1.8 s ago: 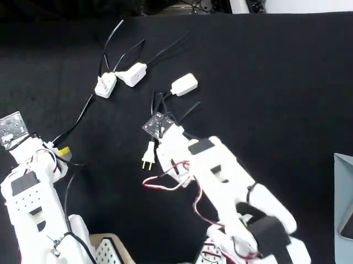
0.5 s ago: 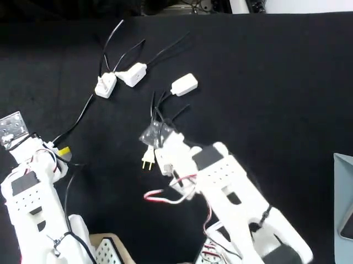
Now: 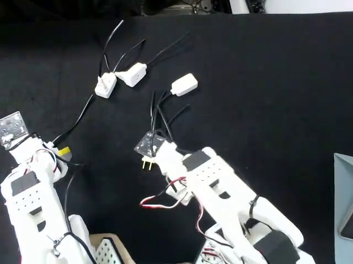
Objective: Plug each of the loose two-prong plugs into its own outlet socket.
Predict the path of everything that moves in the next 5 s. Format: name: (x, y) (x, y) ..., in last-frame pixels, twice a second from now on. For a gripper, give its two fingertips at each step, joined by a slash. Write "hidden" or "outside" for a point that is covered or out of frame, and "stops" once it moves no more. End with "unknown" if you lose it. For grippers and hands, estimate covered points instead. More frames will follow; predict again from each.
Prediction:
white two-prong plug with black cord: hidden hidden hidden hidden hidden hidden hidden (185, 143) (147, 143) (138, 148) (145, 157)
left gripper: (50, 151)/(68, 148) (50, 151)/(68, 148) (51, 153)/(69, 150) (50, 152)/(69, 148) (50, 152)/(69, 148) (50, 152)/(69, 148) (50, 152)/(69, 148) (63, 140)/(84, 140) (82, 123)/(108, 127) (97, 121)/(128, 128) (92, 132)/(127, 138)
right gripper: (167, 169)/(178, 161) (170, 162)/(181, 154) (169, 159)/(181, 152) (174, 159)/(185, 153) (175, 156)/(184, 151) (175, 153)/(184, 149) (177, 150)/(185, 146) (181, 145)/(189, 139) (142, 146)/(150, 138) (131, 149)/(141, 141) (137, 157)/(146, 150)

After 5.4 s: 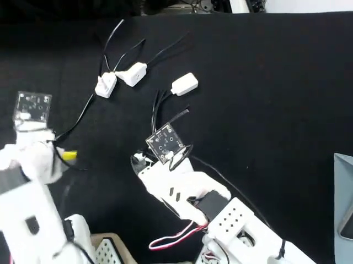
white two-prong plug with black cord: (140, 158) (141, 160) (141, 161) (148, 156) (158, 146) (163, 140) (144, 147) (119, 157) (108, 162) stops
white outlet socket with black cord: hidden hidden (41, 152) (59, 156) (89, 161) (114, 166) (114, 166) hidden hidden hidden hidden
left gripper: (49, 147)/(77, 153) (43, 148)/(68, 157) (38, 148)/(60, 161) (55, 150)/(74, 163) (87, 153)/(103, 165) (105, 155)/(120, 165) (69, 150)/(88, 155) (62, 160)/(81, 162) (61, 164)/(80, 165) stops
right gripper: (132, 158)/(142, 151) (133, 159)/(143, 153) (134, 161)/(144, 154) (140, 155)/(150, 149) (151, 145)/(161, 140) (155, 139)/(166, 134) (137, 147)/(148, 141) (112, 159)/(122, 151) (101, 165)/(111, 156) stops

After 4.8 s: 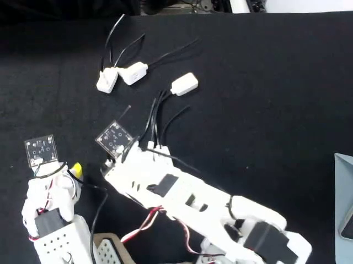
white two-prong plug with black cord: (109, 164) (108, 163) (108, 164) (107, 164) (107, 165) (109, 168) (111, 170) (111, 170) (112, 172) (112, 172) (112, 168)
right gripper: (103, 167)/(112, 158) (101, 167)/(111, 158) (101, 167)/(110, 158) (101, 167)/(110, 159) (101, 169)/(110, 160) (104, 172)/(112, 163) (106, 174)/(114, 164) (108, 174)/(116, 160) (121, 175)/(130, 157) (119, 180)/(128, 163) (115, 174)/(126, 159)

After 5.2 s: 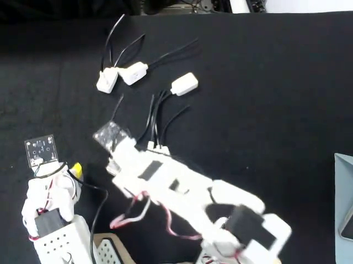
white two-prong plug with black cord: (111, 166) (86, 137) (86, 137) (86, 129) (88, 114) (89, 108) stops
white outlet socket with black cord: (119, 161) (100, 137) (100, 137) (101, 129) (103, 114) (103, 108) stops
left gripper: (59, 162)/(79, 163) (59, 162)/(79, 163) (59, 162)/(79, 163) (59, 162)/(79, 163) (59, 162)/(79, 163) (59, 162)/(79, 163) (59, 162)/(79, 163) (62, 159)/(83, 161) (70, 154)/(93, 156) (70, 147)/(95, 149) (66, 145)/(94, 146)
right gripper: (113, 169)/(125, 155) (114, 135)/(127, 123) (106, 149)/(119, 134) (101, 140)/(114, 126) (108, 120)/(123, 108) (121, 116)/(138, 105) (139, 128)/(157, 117) (153, 141)/(171, 130) (161, 150)/(179, 139) (159, 155)/(177, 144) (153, 153)/(171, 144)

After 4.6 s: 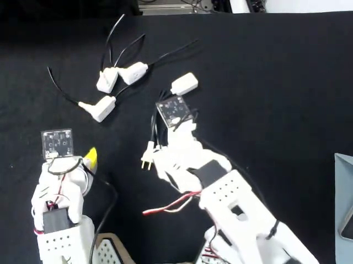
white two-prong plug with black cord: hidden hidden hidden hidden hidden (174, 156) (176, 152) (178, 147) (158, 156) (155, 156) (174, 145)
left gripper: (69, 146)/(94, 147) (65, 145)/(94, 145) (65, 145)/(94, 145) (65, 145)/(94, 146) (65, 145)/(94, 146) (66, 142)/(95, 143) (68, 134)/(97, 133) (71, 126)/(99, 124) (89, 119)/(119, 119) (107, 126)/(138, 130) (119, 142)/(150, 148)
right gripper: (157, 156)/(175, 145) (152, 152)/(170, 144) (156, 155)/(174, 148) (161, 156)/(176, 150) (166, 156)/(178, 151) (169, 155)/(180, 151) (171, 152)/(181, 147) (173, 149)/(183, 143) (153, 159)/(162, 151) (149, 158)/(159, 150) (166, 145)/(178, 139)

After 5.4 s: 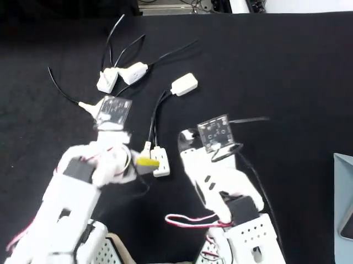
white two-prong plug with black cord: (188, 135) (206, 128) (206, 128) (206, 128) (206, 128) (184, 136) (148, 150) (122, 153) stops
white outlet socket with black cord: (160, 162) (160, 162) (160, 162) (149, 166) (135, 162) (128, 160) stops
white two-prong plug with black cord: (145, 155) (145, 155) (145, 155) hidden hidden hidden (125, 144) stops
left gripper: (128, 156)/(159, 163) (153, 154)/(180, 164) (154, 155)/(176, 160) (149, 156)/(165, 164) (130, 153)/(142, 164) (103, 150)/(116, 157) (71, 146)/(88, 146) (65, 147)/(83, 147) stops
right gripper: (180, 135)/(192, 130) (198, 127)/(211, 123) (198, 127)/(211, 123) (198, 127)/(211, 123) (198, 127)/(211, 123) (177, 136)/(189, 131) (141, 152)/(152, 145) (117, 156)/(127, 148) stops

